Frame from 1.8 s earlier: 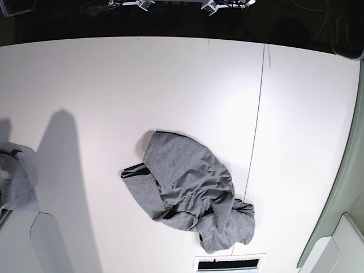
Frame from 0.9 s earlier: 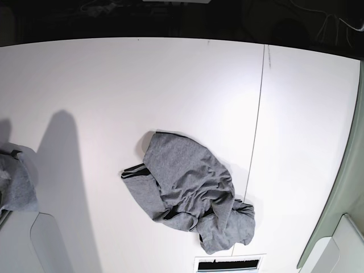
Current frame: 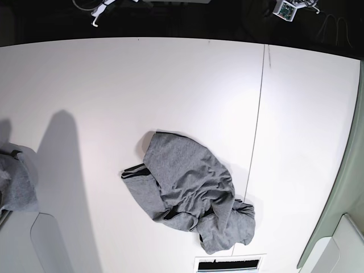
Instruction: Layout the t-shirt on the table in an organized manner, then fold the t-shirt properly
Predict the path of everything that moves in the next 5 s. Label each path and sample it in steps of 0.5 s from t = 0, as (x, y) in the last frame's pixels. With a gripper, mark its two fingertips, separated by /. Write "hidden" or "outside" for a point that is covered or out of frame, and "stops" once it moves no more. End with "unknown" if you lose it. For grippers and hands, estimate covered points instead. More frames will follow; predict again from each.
robot's left gripper: (262, 20)/(259, 18) (270, 48)/(267, 46) (289, 107)/(276, 98) (285, 124)/(273, 117) (285, 125)/(273, 118) (284, 125)/(273, 118) (284, 123)/(273, 117) (285, 120)/(274, 113) (285, 119)/(274, 112) stops
robot's right gripper: (156, 4)/(156, 4) (136, 45)/(136, 46) (148, 126)/(148, 126) (171, 148)/(155, 155) (147, 159)/(131, 163) (159, 150)/(144, 153) (174, 159)/(174, 159) (166, 170)/(165, 170) (150, 156)/(131, 157) (168, 160)/(167, 160) (163, 162)/(162, 162)

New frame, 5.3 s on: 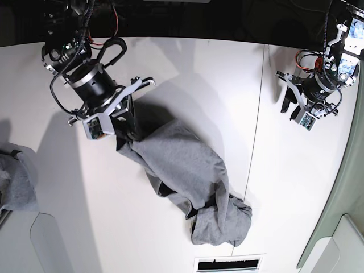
grey t-shirt: (191, 180) (189, 163) (195, 168) (194, 170) (194, 170) (195, 160) (196, 149) (196, 141) (197, 139) stops
robot's left gripper: (285, 117)/(274, 110) (276, 111)/(266, 103) (241, 123)/(225, 106) (175, 130)/(156, 116) (166, 136)/(165, 135) (249, 146)/(249, 145) (221, 106)/(221, 105) (227, 95)/(220, 83) (249, 149)/(237, 135) (257, 168)/(240, 157) (233, 179)/(217, 174)
robot's right gripper: (141, 141)/(140, 142) (169, 116)/(168, 117) (176, 162)/(175, 163) (175, 166)/(174, 167) (165, 169)/(164, 170) (95, 195)/(95, 195) (81, 158)/(74, 159) (144, 153)/(130, 152) (133, 146)/(132, 146) (80, 131)/(80, 131) (163, 146)/(148, 147)

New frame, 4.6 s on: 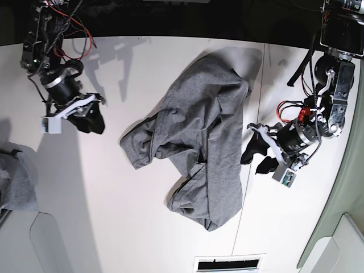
grey t-shirt: (198, 138) (199, 137) (192, 136) (170, 112) (147, 99) (140, 98) (139, 98) (169, 116) (180, 121) (176, 120) (168, 119)
robot's left gripper: (252, 173)/(235, 163) (229, 178)/(217, 174) (255, 185)/(254, 185) (249, 138)/(248, 137) (270, 152)/(258, 144) (232, 168)/(218, 156) (215, 160)/(214, 160) (266, 192)/(266, 192) (274, 169)/(273, 168) (279, 173)/(278, 172) (316, 181)/(311, 182)
robot's right gripper: (106, 135)/(95, 134) (176, 140)/(165, 142) (138, 145)/(137, 145) (84, 109)/(84, 109) (60, 121)/(52, 120) (97, 143)/(81, 144) (125, 110)/(124, 110) (111, 112)/(111, 112) (117, 128)/(117, 128) (129, 121)/(129, 121) (102, 115)/(101, 115)

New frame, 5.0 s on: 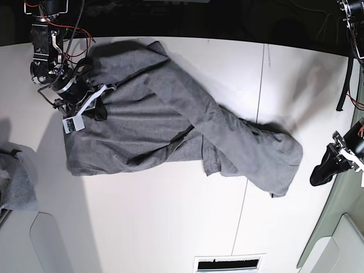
grey t-shirt: (168, 119) (163, 119) (158, 118) (166, 120) (173, 121) (181, 123) (176, 119) (172, 115) (167, 111) (170, 112) (173, 115)
robot's left gripper: (314, 183)/(310, 183) (308, 181)/(296, 180) (258, 182)/(242, 176) (253, 173)/(252, 173) (270, 187)/(270, 186) (315, 157)/(314, 157) (279, 100)/(276, 98) (318, 153)/(307, 150) (289, 159)/(278, 155) (277, 150)/(276, 150) (304, 178)/(303, 177)
robot's right gripper: (103, 115)/(102, 115) (107, 118)/(107, 118) (144, 137)/(137, 138) (143, 137)/(135, 138) (141, 136)/(133, 137) (118, 119)/(118, 119) (97, 119)/(97, 119) (87, 133)/(85, 133) (124, 134)/(116, 134) (123, 126)/(123, 126) (106, 122)/(106, 122)

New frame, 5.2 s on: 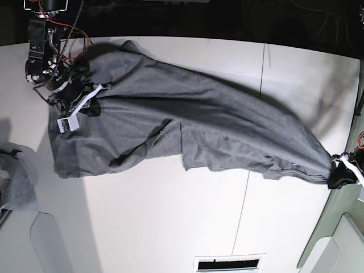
grey t-shirt: (173, 119) (173, 123) (173, 122) (173, 122) (173, 122) (175, 122) (175, 122) (189, 120) (204, 118) (219, 117) (201, 120)
robot's left gripper: (326, 189)/(326, 189) (325, 169)/(317, 168) (332, 139)/(325, 139) (330, 107)/(319, 106) (310, 101)/(298, 101) (305, 124)/(292, 123) (305, 132)/(299, 133) (326, 145)/(325, 146) outside outside outside
robot's right gripper: (98, 115)/(98, 115) (94, 121)/(92, 121) (84, 129)/(76, 130) (39, 89)/(25, 88) (87, 66)/(72, 66) (111, 70)/(95, 71) (108, 72)/(98, 73) (99, 71)/(98, 71) (106, 71)/(106, 71) (84, 96)/(83, 96) (27, 97)/(27, 97)

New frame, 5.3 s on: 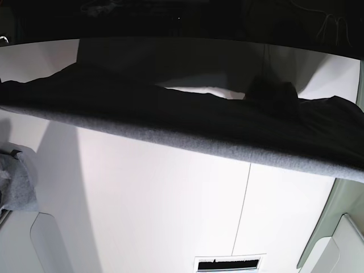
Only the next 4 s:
grey t-shirt: (191, 122) (174, 131) (166, 136) (165, 137) (164, 137) (164, 138) (164, 138) (168, 133) (171, 128)
robot's left gripper: outside (298, 223)/(297, 223) (268, 213)/(257, 212) (279, 177)/(268, 174) (281, 117)/(270, 112) (263, 102)/(248, 98) (249, 98)/(234, 96) (243, 104)/(242, 103) (293, 111)/(292, 111)
robot's right gripper: outside (1, 138)/(0, 138) (36, 160)/(22, 156) (50, 139)/(37, 134) (31, 101)/(18, 96) (30, 94)/(17, 89) (31, 90)/(19, 85) (36, 88)/(24, 82) (51, 100)/(44, 97)

